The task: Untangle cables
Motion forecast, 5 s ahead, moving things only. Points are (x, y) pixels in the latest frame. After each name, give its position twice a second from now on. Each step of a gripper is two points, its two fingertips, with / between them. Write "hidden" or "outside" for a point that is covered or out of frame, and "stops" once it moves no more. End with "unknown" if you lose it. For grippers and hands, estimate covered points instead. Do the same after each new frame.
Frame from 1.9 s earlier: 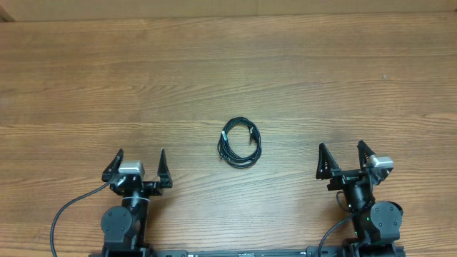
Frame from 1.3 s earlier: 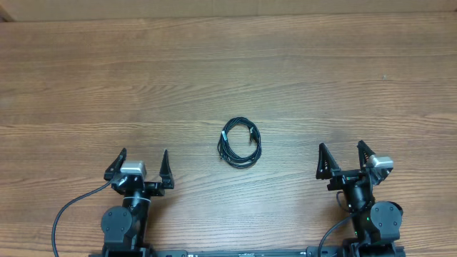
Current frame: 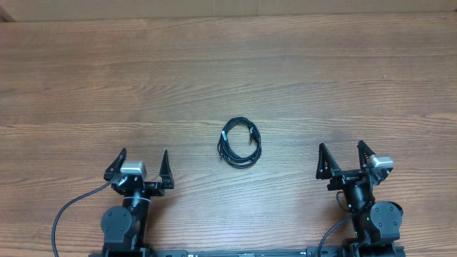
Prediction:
black cable bundle: (239, 143) (239, 143) (239, 143) (239, 143) (239, 143) (237, 123) (228, 97) (218, 86) (232, 102) (225, 102) (233, 102)
robot's left gripper: (127, 150)/(165, 152) (125, 151)/(164, 152) (114, 140)/(157, 142) (139, 91)/(177, 92) (228, 113)/(245, 121) (226, 130)/(230, 132) (209, 72)/(209, 72) (193, 86)/(193, 86) (215, 97)/(215, 97) (200, 89)/(200, 89) (221, 92)/(221, 92)
robot's right gripper: (322, 144)/(356, 142) (322, 147)/(354, 145) (334, 135)/(372, 134) (315, 107)/(351, 106) (306, 108)/(339, 108) (299, 109)/(329, 111) (279, 95)/(286, 95) (210, 102)/(210, 102) (216, 97)/(216, 97) (250, 92)/(260, 94) (253, 88)/(253, 88)

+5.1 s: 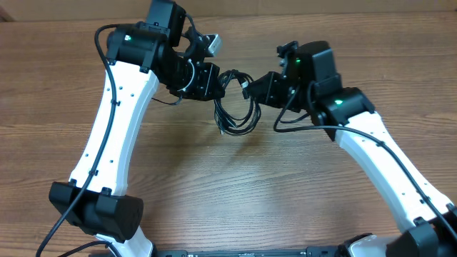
black cable bundle: (236, 103) (234, 110) (232, 117) (233, 108) (231, 92) (223, 98) (225, 119) (233, 118) (240, 114) (248, 117) (250, 119)
robot's left gripper: (223, 93)/(223, 93) (228, 83)/(228, 83) (216, 105)/(216, 105) (223, 94)/(223, 95) (215, 84)/(215, 84) (207, 83)/(208, 82) (175, 92)/(192, 82) (188, 85)/(198, 87) (218, 82)/(223, 86) (231, 94)/(238, 98) (260, 109)/(261, 109)
robot's right gripper: (250, 89)/(250, 89) (236, 91)/(237, 91) (262, 103)/(279, 101) (252, 113)/(264, 107) (231, 124)/(247, 111) (229, 128)/(235, 101) (227, 129)/(227, 129) (246, 118)/(246, 118) stops

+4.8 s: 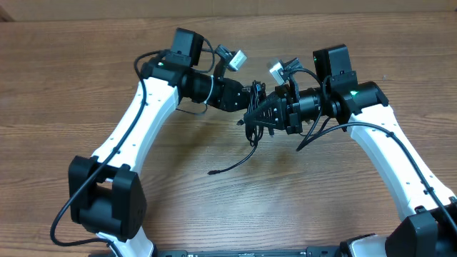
black cable bundle: (254, 119) (243, 119) (235, 123) (240, 138) (243, 147) (243, 125) (242, 105) (236, 118) (226, 130) (215, 138) (214, 155)
robot's left gripper: (253, 101)/(257, 102) (229, 100)/(229, 100) (186, 98)/(187, 98) (220, 113)/(222, 113) (216, 148)/(224, 147) (226, 112)/(227, 112) (231, 89)/(231, 89) (233, 89)/(233, 89) (225, 87)/(225, 87) (219, 120)/(220, 120) (178, 144)/(182, 143)
robot's right gripper: (246, 118)/(246, 118) (261, 107)/(261, 107) (236, 120)/(237, 119) (290, 112)/(312, 125) (290, 112)/(313, 124) (284, 111)/(299, 119) (262, 100)/(273, 102) (236, 83)/(243, 90) (237, 107)/(242, 110) (281, 123)/(286, 125) (280, 121)/(297, 126)

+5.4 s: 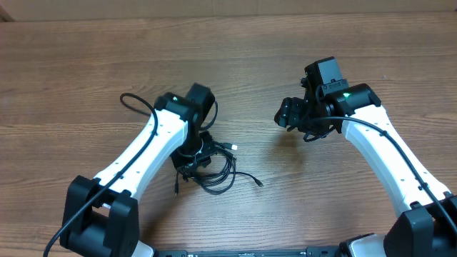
black cable bundle: (214, 168) (213, 152) (213, 138) (222, 133) (232, 128) (228, 131) (222, 137) (215, 142) (214, 144) (214, 137) (217, 136)
robot's left gripper: (200, 168)/(204, 166) (180, 185)/(196, 176) (205, 111)/(206, 111) (224, 109)/(225, 108) (224, 110)/(224, 110) (223, 113)/(223, 113) (217, 111)/(218, 111) (194, 132)/(196, 131) (187, 147)/(199, 142) (198, 145)/(198, 145) (205, 132)/(205, 132)
robot's right gripper: (277, 119)/(300, 126) (276, 118)/(300, 124) (266, 117)/(285, 119) (236, 111)/(251, 117) (226, 107)/(240, 114) (224, 110)/(237, 117) (222, 112)/(235, 119) (226, 121)/(237, 126) (214, 126)/(224, 131) (206, 132)/(217, 135) (217, 129)/(229, 133)

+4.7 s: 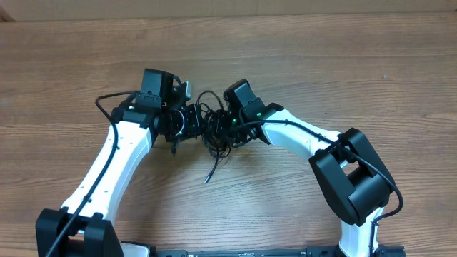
black cable bundle: (215, 131) (218, 138) (217, 136) (214, 133) (225, 130) (216, 143) (211, 147) (211, 147) (208, 145) (225, 134) (242, 123)
robot's left gripper: (205, 125)/(206, 125) (211, 133)/(211, 133) (220, 125)/(220, 125) (215, 116)/(215, 116) (215, 131)/(215, 131) (200, 141)/(219, 142) (191, 140)/(207, 138) (185, 150)/(195, 145) (182, 147)/(185, 145) (211, 99)/(211, 99) (222, 79)/(222, 78)
robot's right gripper: (206, 130)/(216, 133) (218, 127)/(229, 129) (210, 132)/(218, 134) (222, 127)/(222, 127) (249, 117)/(266, 119) (255, 119)/(276, 123) (255, 119)/(277, 122) (256, 119)/(278, 122) (256, 119)/(278, 122) (242, 117)/(263, 123) (245, 130)/(252, 134)

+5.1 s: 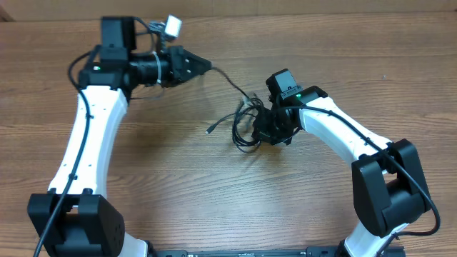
black cable bundle: (245, 121) (230, 119) (228, 109) (230, 109) (218, 119) (227, 129) (231, 129) (234, 127) (231, 125) (224, 123) (214, 123)
robot's left gripper: (210, 65)/(210, 65) (192, 92)/(202, 89) (208, 97)/(224, 94) (219, 107)/(235, 103) (216, 109)/(216, 109) (232, 110)/(232, 110) (202, 108)/(222, 102) (209, 99)/(231, 109) (203, 95)/(227, 99) (205, 85)/(228, 83) (172, 107)/(178, 104)
robot's right gripper: (256, 137)/(258, 138) (247, 125)/(248, 125) (243, 121)/(244, 121) (245, 121)/(246, 121) (241, 115)/(252, 120) (236, 125)/(252, 107) (241, 117)/(241, 117) (238, 117)/(238, 117) (239, 116)/(239, 116) (231, 119)/(231, 119) (247, 122)/(247, 122)

